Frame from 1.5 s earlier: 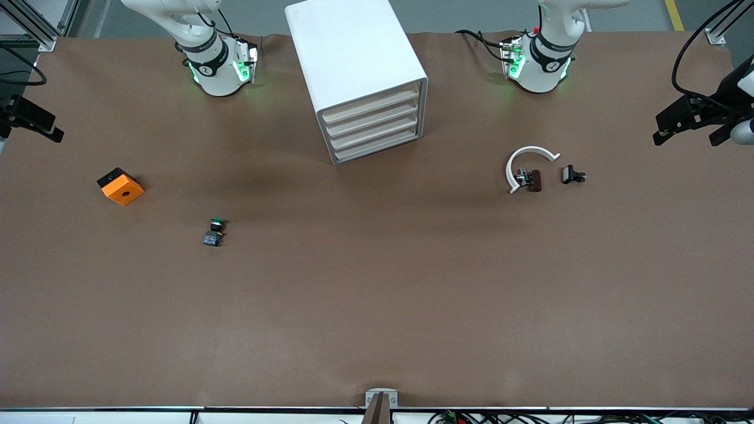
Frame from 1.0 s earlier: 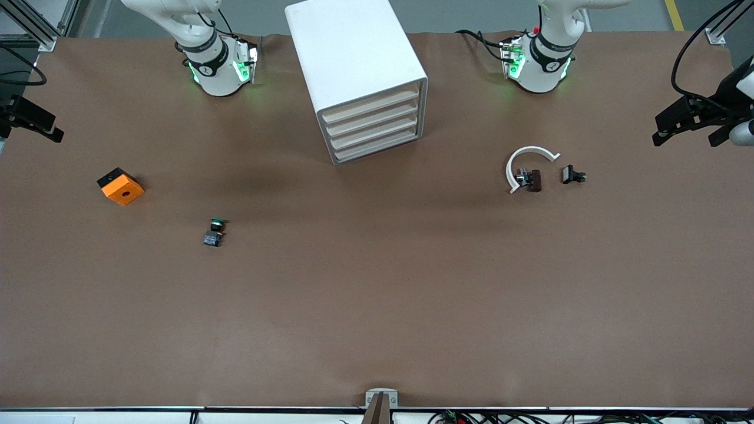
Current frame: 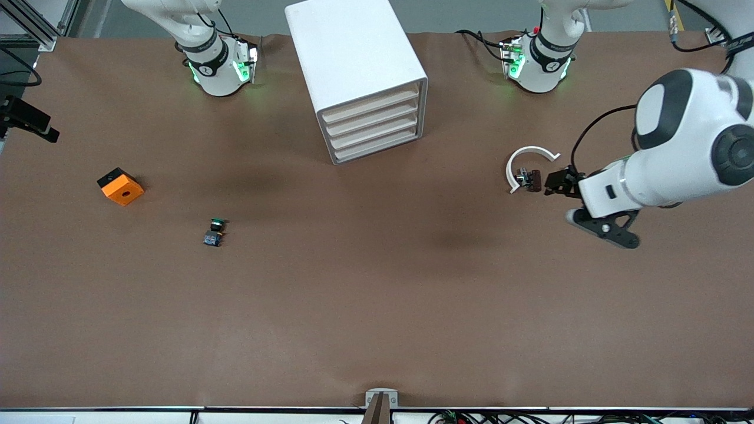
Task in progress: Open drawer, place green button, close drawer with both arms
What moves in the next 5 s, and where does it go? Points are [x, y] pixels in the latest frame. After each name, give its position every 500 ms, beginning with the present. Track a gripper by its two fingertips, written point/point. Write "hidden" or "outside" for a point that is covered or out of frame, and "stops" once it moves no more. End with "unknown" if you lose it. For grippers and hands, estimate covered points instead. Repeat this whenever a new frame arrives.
robot's left gripper: [548, 192]/[584, 208] [506, 186]/[525, 215] [470, 171]/[481, 200] [434, 163]/[444, 189] [416, 152]/[424, 176] [405, 143]/[412, 164] [397, 135]/[401, 149] [391, 125]/[395, 139] [389, 118]/[393, 132] stops
robot's right gripper: [7, 133]/[56, 138] [7, 135]/[56, 140] [13, 144]/[61, 149] [33, 177]/[78, 181] [48, 189]/[89, 193] [107, 215]/[144, 218] [154, 227]/[186, 231] [178, 226]/[207, 231] [188, 233]/[216, 239] [196, 233]/[224, 239] [198, 234]/[225, 240]

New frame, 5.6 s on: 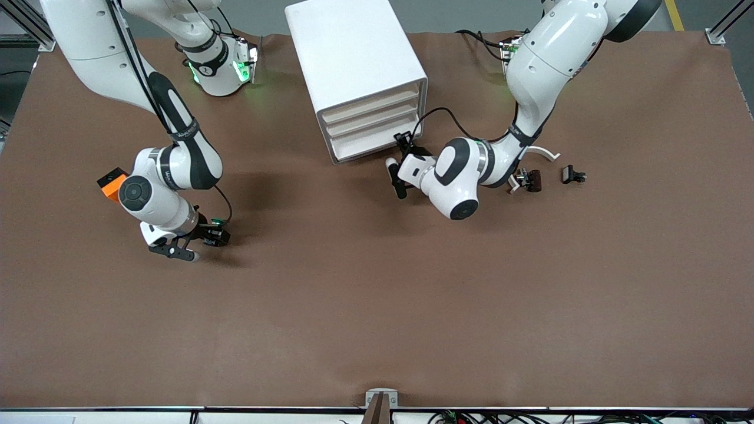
green push button: [214, 232] [215, 233] [217, 234] [234, 228] [284, 210] [336, 191] [373, 175] [388, 163] [399, 156] [408, 158] [410, 155]
white drawer: [369, 119] [372, 128] [376, 138] [379, 146] [380, 149] stops
robot's left gripper: [393, 135]/[395, 139] [398, 147]/[399, 150] [403, 160]/[404, 164] [405, 167]/[406, 170] [410, 173]/[412, 178] [411, 176]/[420, 196] [412, 176]/[424, 197] [438, 185]/[452, 207] [462, 209]/[489, 226] [466, 225]/[498, 233] [467, 230]/[500, 235]
robot's right gripper: [202, 236]/[224, 241] [207, 239]/[219, 242] [208, 239]/[220, 242] [221, 232]/[233, 238] [274, 212]/[285, 221] [318, 194]/[328, 206] [362, 173]/[367, 186] [377, 158]/[381, 171] [386, 149]/[389, 162] [400, 153]/[403, 166] [403, 151]/[406, 163]

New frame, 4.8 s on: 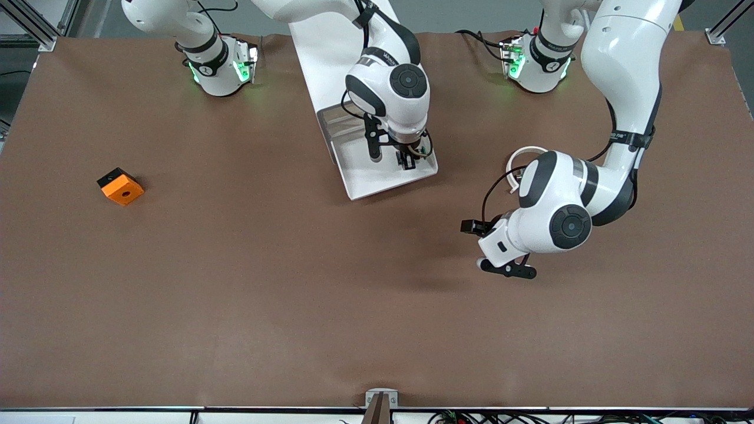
white drawer: [382, 153] [382, 153] [382, 153] [382, 153] [382, 153] [382, 153] [382, 153] [382, 153] [381, 151] [376, 141] [370, 123]
robot's left gripper: [467, 229]/[499, 235] [465, 230]/[497, 233] [464, 231]/[496, 233] [463, 232]/[496, 234] [460, 234]/[493, 235] [441, 238]/[473, 234] [407, 226]/[437, 217] [392, 216]/[422, 208] [378, 198]/[408, 193] [370, 187]/[400, 182] [355, 166]/[384, 161]
robot's right gripper: [403, 152]/[405, 165] [403, 150]/[406, 162] [401, 150]/[403, 162] [397, 149]/[401, 162] [386, 145]/[400, 172] [340, 157]/[366, 181] [271, 186]/[307, 200] [176, 208]/[220, 210] [86, 188]/[132, 185] [63, 169]/[111, 167] [37, 173]/[85, 171]

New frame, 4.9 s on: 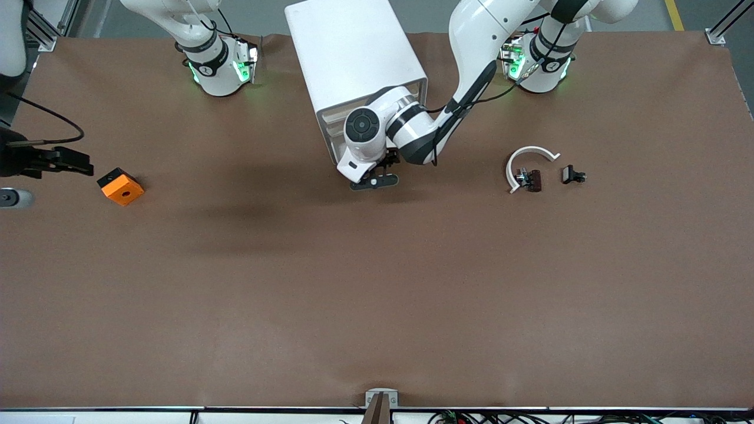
robot's left gripper: [356, 168]/[386, 163] [346, 154]/[375, 149] [344, 151]/[373, 145] [361, 180]/[390, 172] [425, 213]/[459, 208] [542, 211]/[580, 212] [651, 190]/[695, 190] [674, 165]/[725, 165] [669, 166]/[720, 166] [656, 161]/[707, 162] [653, 160]/[706, 160]
robot's right gripper: [44, 173]/[92, 171] [28, 172]/[77, 171] [25, 168]/[74, 168] [2, 154]/[55, 154] [2, 146]/[55, 145] outside/[48, 141] [6, 132]/[54, 134] [12, 132]/[60, 134] stops

